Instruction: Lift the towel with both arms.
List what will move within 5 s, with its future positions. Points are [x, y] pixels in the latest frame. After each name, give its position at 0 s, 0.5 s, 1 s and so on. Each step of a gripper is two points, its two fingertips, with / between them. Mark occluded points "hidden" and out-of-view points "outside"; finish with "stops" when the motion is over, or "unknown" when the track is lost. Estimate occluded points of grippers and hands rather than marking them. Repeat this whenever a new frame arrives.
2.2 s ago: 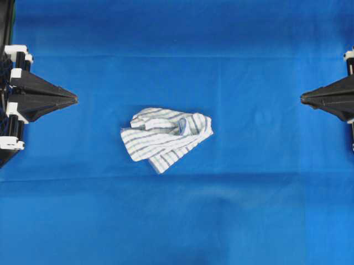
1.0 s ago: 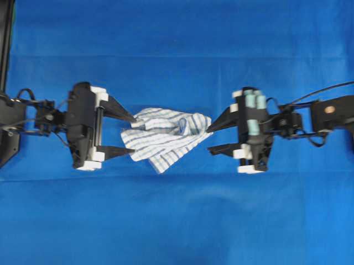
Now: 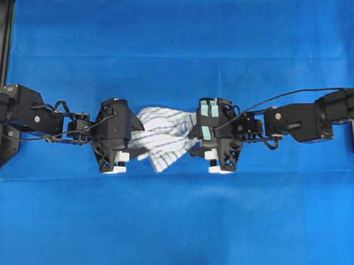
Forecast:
striped white towel: [165, 136] [164, 133] [166, 112] [170, 85] [174, 62] [185, 87] [178, 115] [178, 115] [179, 116] [179, 115] [179, 113]
robot's left gripper: [149, 135]/[147, 156] [147, 146]/[147, 150] [144, 124]/[143, 128] [139, 69]/[139, 75] [143, 61]/[143, 66] [141, 36]/[144, 89] [143, 62]/[144, 109] [159, 100]/[158, 139] [165, 120]/[162, 155] [166, 121]/[165, 143] [162, 124]/[162, 129]
robot's right gripper: [192, 156]/[192, 128] [189, 139]/[190, 128] [197, 121]/[198, 107] [214, 77]/[216, 60] [217, 67]/[219, 50] [215, 84]/[220, 35] [215, 108]/[219, 65] [205, 134]/[208, 98] [197, 149]/[199, 117] [198, 147]/[200, 121] [200, 131]/[201, 120]

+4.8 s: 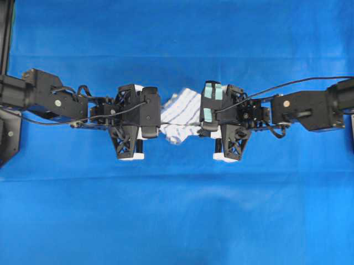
striped white towel: [179, 115] [179, 110] [182, 85] [183, 83] [223, 92] [229, 119] [230, 123] [230, 123] [231, 124] [229, 125] [204, 120]
robot's left gripper: [163, 128]/[163, 132] [156, 110]/[156, 115] [143, 81]/[143, 88] [141, 72]/[141, 79] [138, 48]/[135, 106] [144, 60]/[143, 112] [182, 94]/[181, 135] [194, 111]/[194, 146] [198, 120]/[198, 142] [195, 130]/[195, 132] [183, 115]/[183, 118]
robot's right gripper: [199, 136]/[200, 125] [204, 115]/[205, 101] [222, 77]/[223, 58] [224, 70]/[225, 50] [223, 86]/[228, 35] [224, 96]/[230, 48] [243, 132]/[248, 95] [248, 150]/[252, 118] [247, 151]/[250, 124] [245, 142]/[247, 131] [227, 124]/[228, 112]

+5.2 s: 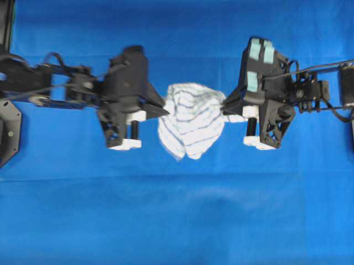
striped white towel: [194, 118] [177, 93] [163, 73] [166, 89] [173, 110] [173, 110] [173, 110] [173, 110] [173, 109] [173, 97] [174, 83]
robot's left gripper: [172, 108]/[172, 112] [139, 77]/[139, 82] [124, 63]/[124, 68] [120, 33]/[119, 86] [124, 44]/[121, 103] [140, 87]/[138, 133] [134, 108]/[133, 145] [137, 119]/[136, 151] [138, 134]/[137, 136] [139, 127]/[139, 130] [118, 100]/[118, 103]
robot's right gripper: [222, 112]/[225, 98] [212, 64]/[215, 46] [211, 53]/[214, 32] [204, 70]/[213, 13] [203, 71]/[213, 15] [196, 127]/[202, 85] [184, 159]/[189, 124] [182, 167]/[188, 136] [181, 149]/[183, 139] [178, 143]/[180, 132] [195, 107]/[198, 93]

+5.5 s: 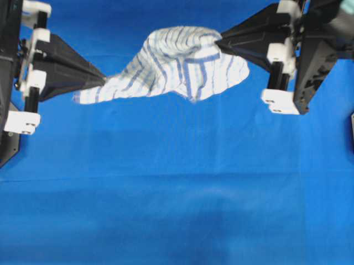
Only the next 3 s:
striped white towel: [174, 68] [173, 86] [171, 108] [171, 114] stops
robot's left gripper: [107, 74]/[107, 78] [101, 62]/[101, 67] [95, 27]/[91, 90] [115, 46]/[112, 103] [126, 68]/[125, 118] [132, 88]/[131, 130] [136, 100]/[136, 138]
robot's right gripper: [221, 49]/[226, 31] [222, 49]/[226, 31] [217, 69]/[231, 11] [217, 79]/[230, 24] [215, 118]/[222, 72] [210, 136]/[214, 98] [203, 150]/[205, 116]

